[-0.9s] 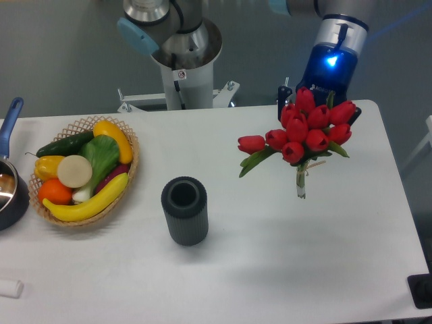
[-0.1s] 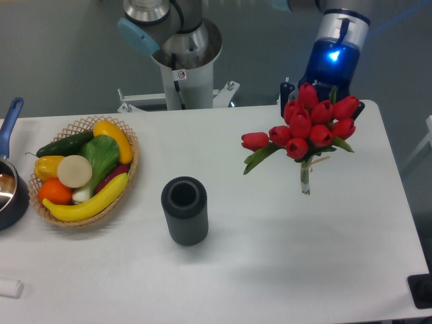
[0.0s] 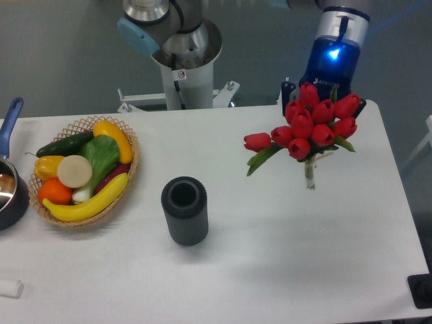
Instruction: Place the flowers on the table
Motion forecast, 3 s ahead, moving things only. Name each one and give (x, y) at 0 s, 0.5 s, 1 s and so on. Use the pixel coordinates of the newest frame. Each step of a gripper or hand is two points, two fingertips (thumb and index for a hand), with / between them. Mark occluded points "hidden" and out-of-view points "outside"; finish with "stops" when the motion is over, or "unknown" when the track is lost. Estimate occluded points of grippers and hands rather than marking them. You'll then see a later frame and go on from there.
red tulip bouquet: (310, 132) (307, 135) (294, 168) (298, 190) (299, 206) (300, 222) (300, 222)
dark ribbed cylindrical vase: (185, 211) (185, 211) (185, 211) (163, 211) (157, 216) (150, 221) (150, 221)
human hand: outside (122, 315)/(144, 292) (158, 245)/(215, 236) (152, 238)/(198, 227) outside outside outside
gripper: (318, 152)/(291, 144) (324, 143)/(298, 140) (314, 162)/(292, 157) (315, 185)/(296, 179) (312, 204)/(294, 196) (317, 212)/(286, 198) (325, 212)/(287, 199)

